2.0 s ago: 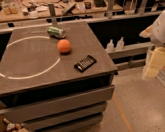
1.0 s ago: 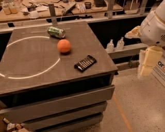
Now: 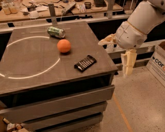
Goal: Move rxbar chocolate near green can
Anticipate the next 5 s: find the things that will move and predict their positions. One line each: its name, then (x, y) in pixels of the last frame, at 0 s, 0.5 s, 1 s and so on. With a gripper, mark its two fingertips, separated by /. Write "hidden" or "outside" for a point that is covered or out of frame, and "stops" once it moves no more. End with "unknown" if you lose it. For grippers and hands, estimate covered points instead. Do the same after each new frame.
black chocolate rxbar: (85, 63) (85, 63) (85, 63) (85, 64) (85, 64) (85, 64) (85, 64) (85, 64) (85, 64) (85, 64) (86, 59)
robot gripper with yellow fingers: (98, 44)/(125, 77) (89, 44)/(116, 74) (81, 47)/(106, 72) (80, 52)/(100, 72) (82, 59)/(92, 70) (82, 59)/(90, 68) (82, 60)/(88, 67) (82, 60)/(88, 67) (82, 60)/(88, 67) (82, 60)/(88, 67) (83, 54)/(88, 62)

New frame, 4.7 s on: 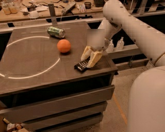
black chocolate rxbar: (85, 64) (86, 56) (91, 45) (97, 35) (99, 30) (101, 27) (99, 29) (95, 32) (88, 33) (83, 34) (79, 34)
robot gripper with yellow fingers: (82, 60)/(88, 67) (83, 51)/(89, 60) (90, 39)/(93, 50) (97, 28)/(98, 40) (99, 23)/(98, 35) (101, 21)/(98, 32) (101, 24)/(97, 33) (98, 27)/(93, 34) (90, 29)/(86, 35) (85, 30)/(81, 35) (81, 30)/(77, 36)

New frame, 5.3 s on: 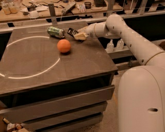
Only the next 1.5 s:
black chocolate rxbar: (76, 35) (74, 37) (73, 40) (74, 40)
robot gripper with yellow fingers: (78, 31)/(74, 36) (78, 31)/(72, 39) (83, 27)/(72, 42) (103, 13)/(83, 34)

